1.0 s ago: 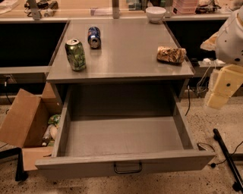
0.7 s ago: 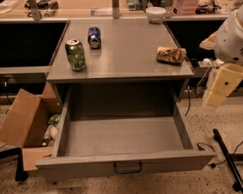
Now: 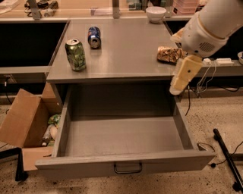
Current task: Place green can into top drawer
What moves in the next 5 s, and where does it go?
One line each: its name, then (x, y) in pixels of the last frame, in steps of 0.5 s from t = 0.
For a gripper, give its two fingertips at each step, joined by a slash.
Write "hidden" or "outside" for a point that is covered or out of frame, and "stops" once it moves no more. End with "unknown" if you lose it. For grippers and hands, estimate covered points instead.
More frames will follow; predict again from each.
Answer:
robot gripper with yellow fingers: (174, 92)/(172, 38) (159, 89)/(159, 39) (142, 81)/(144, 36) (125, 74)/(130, 32) (110, 67)/(116, 28) (106, 66)/(113, 27) (95, 63)/(103, 26) (83, 63)/(91, 28) (74, 65)/(82, 31) (69, 60)/(75, 37) (67, 56)/(73, 40)

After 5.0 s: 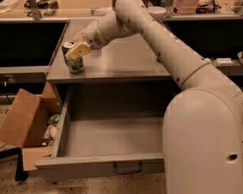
green can: (73, 57) (75, 57) (76, 58) (78, 67) (85, 86) (95, 102) (102, 114) (106, 122) stops
robot gripper with yellow fingers: (67, 56)/(73, 40) (69, 57)/(73, 40) (72, 59)/(74, 40) (74, 68)/(76, 49) (82, 89)/(82, 69) (92, 105)/(92, 87) (99, 118)/(100, 100) (103, 125)/(105, 108) (104, 127)/(107, 110) (105, 131)/(110, 109) (107, 139)/(115, 103)

